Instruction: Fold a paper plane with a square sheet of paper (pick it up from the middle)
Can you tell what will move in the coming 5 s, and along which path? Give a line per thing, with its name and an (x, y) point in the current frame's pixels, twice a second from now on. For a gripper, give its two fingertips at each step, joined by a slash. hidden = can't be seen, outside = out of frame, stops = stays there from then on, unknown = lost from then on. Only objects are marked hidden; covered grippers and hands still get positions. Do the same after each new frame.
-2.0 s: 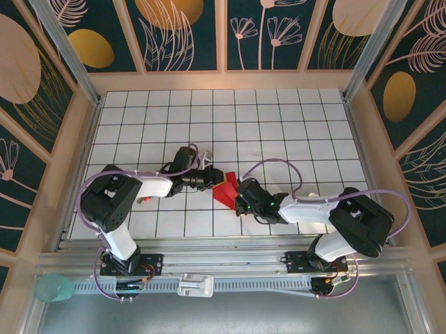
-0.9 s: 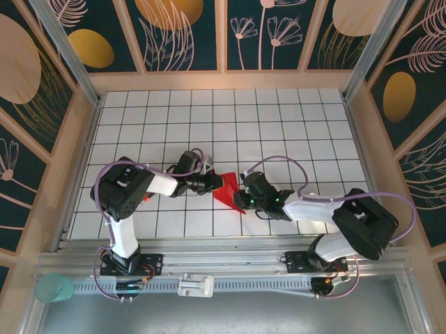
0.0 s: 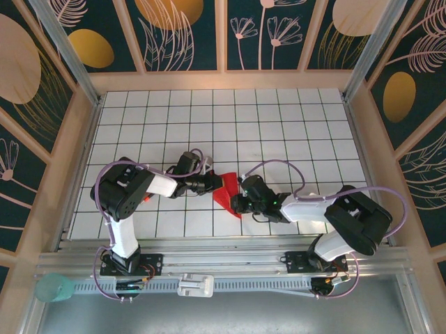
robot's left gripper: (224, 185)/(224, 185) (224, 185)/(224, 185) (224, 185)/(224, 185) (224, 185)/(224, 185) (224, 185)/(224, 185) (223, 185)/(224, 185) (224, 185)/(224, 185) (223, 185)/(224, 185) (223, 185)/(223, 185) (228, 184)/(229, 184) (231, 192)/(231, 192)
robot's right gripper: (232, 203)/(232, 203) (233, 203)/(234, 203) (235, 205)/(235, 205) (234, 207)/(236, 208) (234, 214)/(234, 214) (234, 211)/(237, 211) (233, 215)/(235, 215) (234, 217)/(235, 217) (238, 214)/(238, 214) (243, 210)/(243, 210) (243, 210)/(243, 210)

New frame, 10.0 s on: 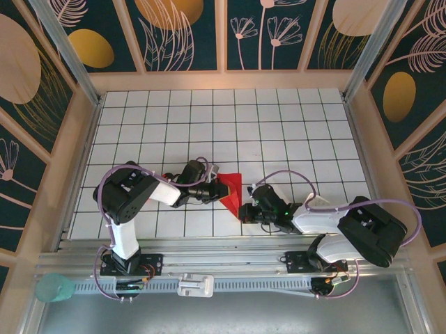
robot's right gripper: (239, 213)/(239, 213) (241, 212)/(245, 212) (240, 209)/(241, 209) (238, 210)/(238, 210) (239, 209)/(241, 209) (240, 208)/(241, 208) (240, 209)/(240, 209) (240, 204)/(242, 204) (233, 195)/(236, 196) (236, 190)/(240, 190) (235, 193)/(239, 193)

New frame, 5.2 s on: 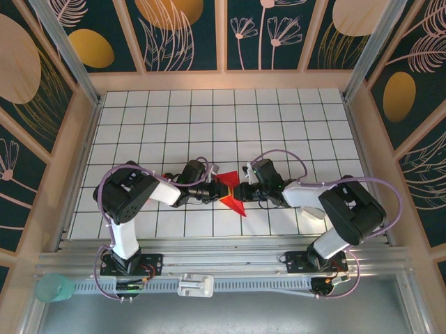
robot's left gripper: (230, 194)/(230, 194) (230, 194)/(230, 193) (230, 193)/(234, 191) (230, 193)/(234, 190) (230, 192)/(234, 190) (229, 190)/(233, 187) (228, 177)/(232, 175) (226, 183)/(230, 181) (225, 185)/(228, 183) (226, 188)/(226, 188) (226, 188)/(226, 188)
robot's right gripper: (234, 194)/(238, 194) (235, 193)/(235, 193) (236, 194)/(236, 194) (237, 194)/(237, 194) (238, 195)/(238, 195) (239, 196)/(239, 196) (239, 196)/(239, 196) (240, 197)/(240, 197) (242, 197)/(242, 197) stops

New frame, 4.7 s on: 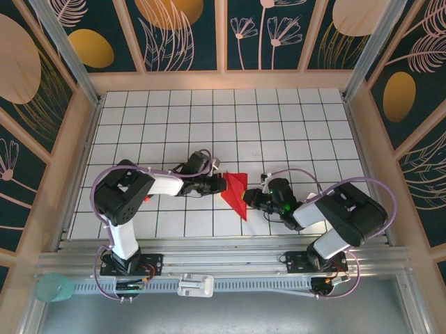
robot's left gripper: (226, 188)/(226, 188) (226, 188)/(226, 188) (226, 187)/(226, 187) (227, 182)/(227, 181) (232, 181)/(233, 181) stops
robot's right gripper: (243, 195)/(243, 195) (245, 196)/(245, 196) (244, 196)/(244, 196) (244, 195)/(244, 195) (244, 195)/(244, 195) (244, 195)/(244, 195) (243, 195)/(244, 196) (245, 197)/(248, 197) (241, 208)/(241, 208) (239, 212)/(239, 212) (238, 217)/(238, 217)

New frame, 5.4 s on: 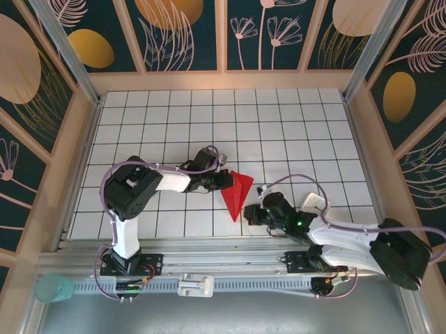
robot's left gripper: (232, 183)/(233, 183) (231, 184)/(232, 184) (231, 184)/(231, 183) (226, 186)/(230, 184) (230, 184)/(230, 184) (230, 187)/(231, 187) (231, 186)/(231, 186) (231, 186)/(231, 186) (229, 187)/(230, 186) (233, 199)/(233, 199) (230, 188)/(230, 187)
robot's right gripper: (244, 211)/(244, 211) (243, 204)/(246, 204) (236, 202)/(238, 202) (239, 204)/(239, 204) (241, 206)/(241, 206) (242, 206)/(242, 206) (239, 199)/(240, 199) (235, 208)/(235, 208) (235, 212)/(235, 212) stops

